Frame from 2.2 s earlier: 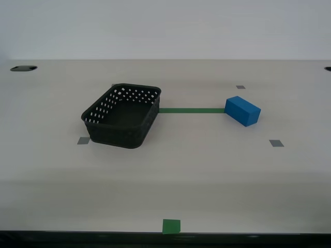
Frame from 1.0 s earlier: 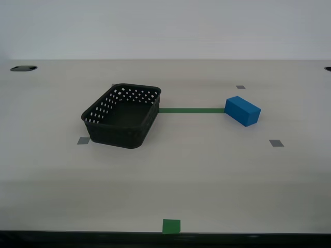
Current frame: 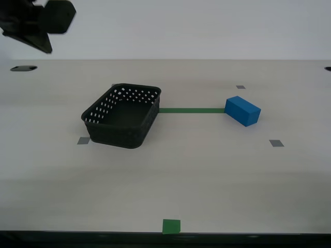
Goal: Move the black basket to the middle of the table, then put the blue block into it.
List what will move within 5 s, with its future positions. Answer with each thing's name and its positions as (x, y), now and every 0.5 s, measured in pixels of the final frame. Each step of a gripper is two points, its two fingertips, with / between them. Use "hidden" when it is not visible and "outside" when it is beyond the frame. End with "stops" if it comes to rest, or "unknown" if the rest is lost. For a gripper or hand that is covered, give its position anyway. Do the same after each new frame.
black perforated basket: (123, 115) (123, 115) (124, 115) (125, 114) (161, 87) (170, 89) (172, 101) (172, 104) stops
left gripper: (50, 53)/(52, 52) (80, 84)/(94, 83) (91, 95)/(100, 94) (102, 105)/(106, 104) (139, 81)/(142, 80) (148, 84)/(151, 83) (148, 88)/(157, 87) (139, 70)/(147, 69) (126, 43)/(128, 42) (80, 44)/(82, 43) (78, 43)/(80, 43)
right gripper: outside outside outside outside outside outside outside outside (272, 40)/(274, 42) (247, 75)/(258, 78) (233, 92)/(253, 95)

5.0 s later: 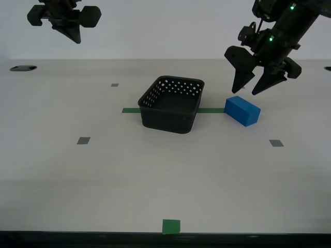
blue block: (243, 111) (243, 111) (226, 87) (210, 64) (194, 40) (183, 68) (173, 96) stops
right gripper: (233, 92)/(253, 95) (235, 114)/(255, 111) (219, 91)/(240, 87) (204, 68)/(224, 64) (189, 44)/(208, 41) (177, 47)/(198, 47) (165, 50)/(187, 52) stops

